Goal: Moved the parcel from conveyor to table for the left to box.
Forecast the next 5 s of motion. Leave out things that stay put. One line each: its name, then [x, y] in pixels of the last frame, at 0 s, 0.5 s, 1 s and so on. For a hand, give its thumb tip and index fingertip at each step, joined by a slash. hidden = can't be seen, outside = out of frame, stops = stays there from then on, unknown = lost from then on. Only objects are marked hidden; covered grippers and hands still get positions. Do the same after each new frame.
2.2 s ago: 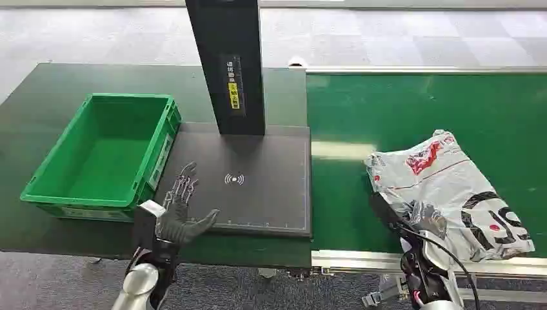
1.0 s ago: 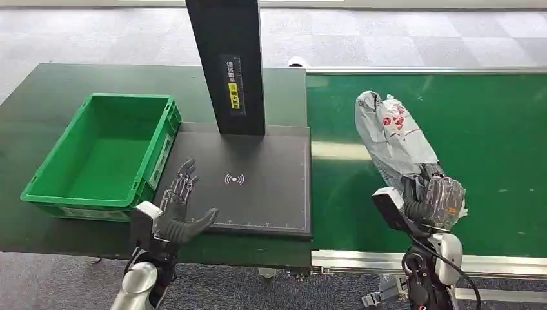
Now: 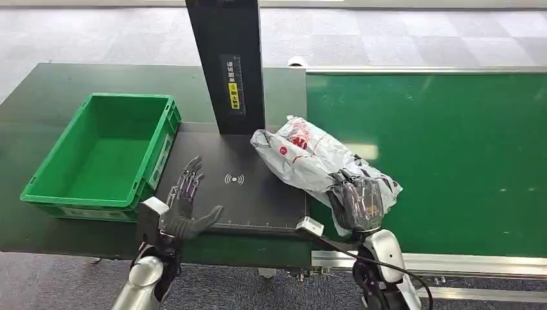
white plastic parcel with red and black print: [327, 170] [299, 172] [288, 172] [287, 172] [285, 170] [234, 184] [233, 184] [232, 184] [232, 185] stops
left robot hand: [222, 206]/[200, 157] [231, 203]/[210, 152] [232, 188]/[213, 136] [233, 189]/[215, 137] [238, 189]/[221, 138] [256, 188]/[244, 133] [260, 187]/[247, 133] [259, 188]/[247, 135] [258, 189]/[244, 136] [250, 189]/[233, 137] [229, 190]/[205, 141]
right robot hand: [329, 193]/[331, 175] [291, 219]/[288, 202] [273, 221]/[266, 206] [270, 220]/[263, 204] [266, 218]/[256, 200] [240, 234]/[231, 217] [244, 236]/[237, 210] [244, 239]/[239, 193] [246, 239]/[247, 178] [262, 236]/[261, 166] [336, 208]/[362, 147]

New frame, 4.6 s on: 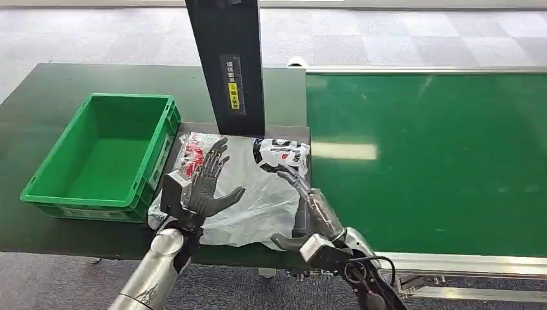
white plastic parcel with red and black print: [233, 187] [234, 188] [234, 188] [235, 188] [236, 188] [236, 189] [232, 187] [217, 168] [184, 153] [146, 140] [108, 128]
white plastic parcel with red print: hidden hidden hidden hidden [543, 178] [541, 181] [538, 184] [536, 185] [533, 188] [531, 190] [529, 193]
left robot hand: [244, 188]/[227, 138] [225, 191]/[199, 142] [217, 190]/[182, 142] [223, 196]/[203, 155] [229, 203]/[225, 169] [228, 199]/[226, 179] [216, 188]/[210, 173] [197, 174]/[192, 160] [170, 167]/[163, 154] [142, 162]/[131, 150] [113, 156]/[99, 146]
right robot hand: [272, 236]/[262, 166] [352, 200]/[387, 142] [379, 196]/[421, 150] [371, 198]/[409, 157] [363, 201]/[397, 164] [354, 203]/[384, 166] [350, 203]/[379, 166] [353, 204]/[382, 167] [351, 205]/[379, 168] [347, 206]/[375, 168] [343, 206]/[371, 169]

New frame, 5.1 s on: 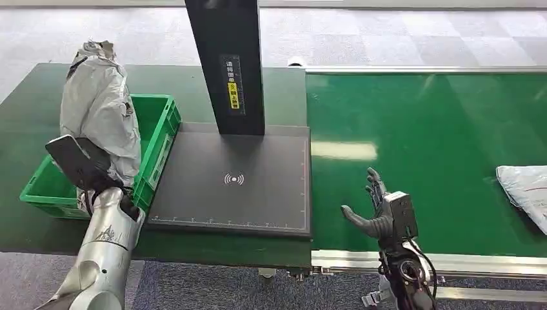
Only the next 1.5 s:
white plastic parcel with red and black print: [101, 125] [106, 126] [117, 132] [130, 139]
left robot hand: [108, 155]/[92, 146] [110, 154]/[95, 145] [109, 144]/[81, 134] [104, 131]/[58, 118]

